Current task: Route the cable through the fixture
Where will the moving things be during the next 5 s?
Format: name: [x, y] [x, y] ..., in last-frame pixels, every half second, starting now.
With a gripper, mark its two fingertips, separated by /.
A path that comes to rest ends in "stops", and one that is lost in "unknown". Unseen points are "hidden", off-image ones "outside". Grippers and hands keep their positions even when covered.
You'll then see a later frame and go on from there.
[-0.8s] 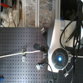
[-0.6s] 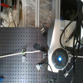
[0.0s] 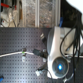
white cable: [41, 55] [41, 57] [41, 56] [41, 56] [40, 58] [40, 57] [40, 57] stops
robot's right gripper: [50, 32]/[50, 31] [50, 35]/[50, 34] [45, 34]/[45, 33] [43, 34]/[43, 33] [40, 35]/[40, 34] [40, 34]/[40, 34] [40, 35]/[40, 34] [40, 34]/[40, 34] [40, 35]/[41, 34] stops

